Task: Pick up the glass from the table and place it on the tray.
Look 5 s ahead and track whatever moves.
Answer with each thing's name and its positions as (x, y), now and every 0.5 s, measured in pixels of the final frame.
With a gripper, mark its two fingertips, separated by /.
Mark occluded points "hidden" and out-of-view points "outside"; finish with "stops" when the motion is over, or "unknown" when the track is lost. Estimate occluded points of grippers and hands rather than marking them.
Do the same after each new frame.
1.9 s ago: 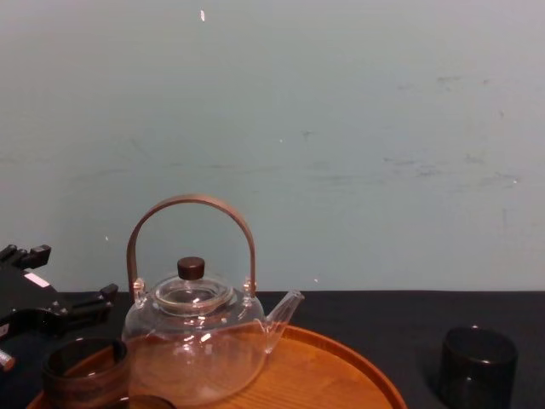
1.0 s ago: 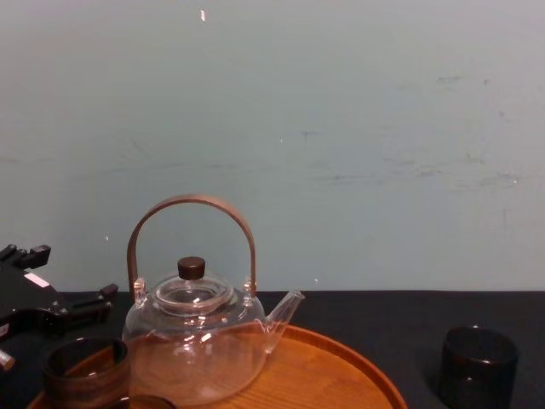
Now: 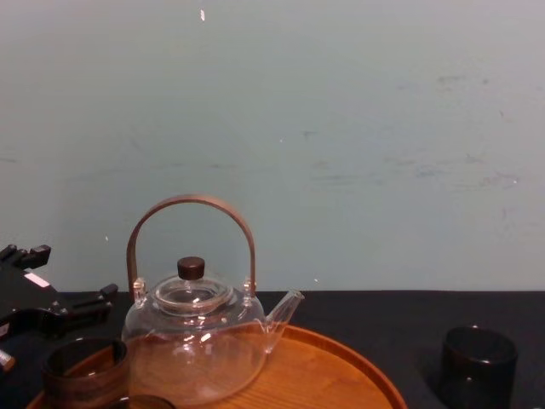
smoky glass cup: hidden (491, 383) (435, 375) (340, 362) (288, 391) (280, 401) (280, 405) stops
right gripper: outside (473, 405)/(502, 347) (415, 397)/(444, 338) (317, 384)/(347, 322) (271, 407)/(295, 364) (265, 407)/(290, 391) (265, 407)/(289, 402) (263, 407)/(292, 401) (262, 407)/(293, 400) (276, 407)/(306, 395) (339, 407)/(370, 378)

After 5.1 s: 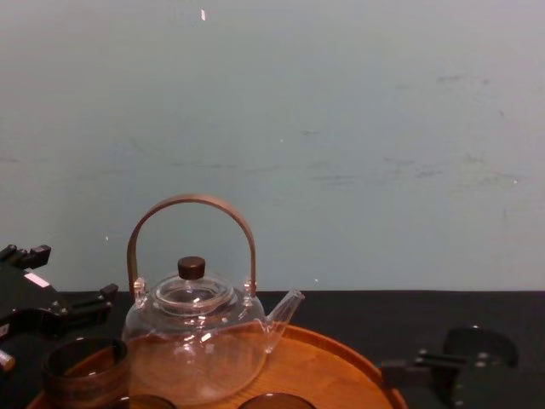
smoky glass cup: (478, 369) (478, 369) (478, 369) (478, 369) (478, 369) (478, 369) (478, 369) (477, 369) (476, 369) (475, 368) (470, 346)
right gripper: (353, 407)/(385, 374) (451, 392)/(480, 336) (482, 368)/(522, 329) (497, 367)/(539, 337) (505, 378)/(543, 351) (481, 380)/(531, 353) (463, 377)/(512, 350) (447, 373)/(495, 346) (443, 372)/(490, 345) (444, 371)/(489, 345) (441, 346)/(483, 321)

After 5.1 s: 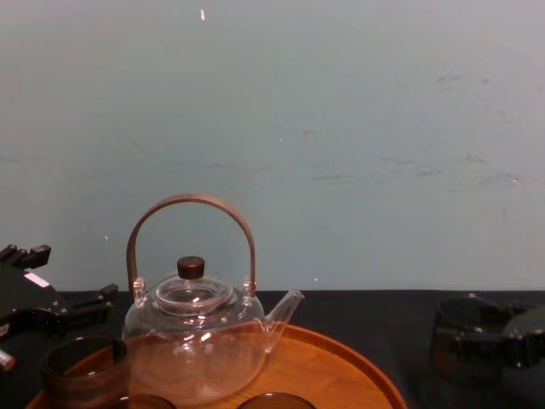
smoky glass cup: (468, 341) (416, 294) (362, 306) (333, 331) (330, 357) (333, 371) (330, 377) stops
right gripper: (440, 340)/(482, 315) (388, 296)/(432, 266) (332, 308)/(376, 276) (302, 333)/(346, 300) (300, 361)/(341, 327) (302, 379)/(343, 343) (302, 385)/(344, 346) (336, 379)/(378, 339) (395, 369)/(434, 328) (453, 358)/(490, 317) (495, 286)/(542, 262)

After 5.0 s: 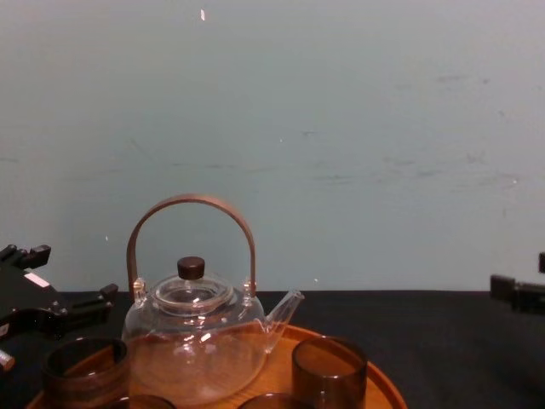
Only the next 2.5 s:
right gripper: (495, 286)/(542, 262) (521, 264)/(543, 241) (514, 285)/(543, 262) (508, 291)/(543, 267) stops

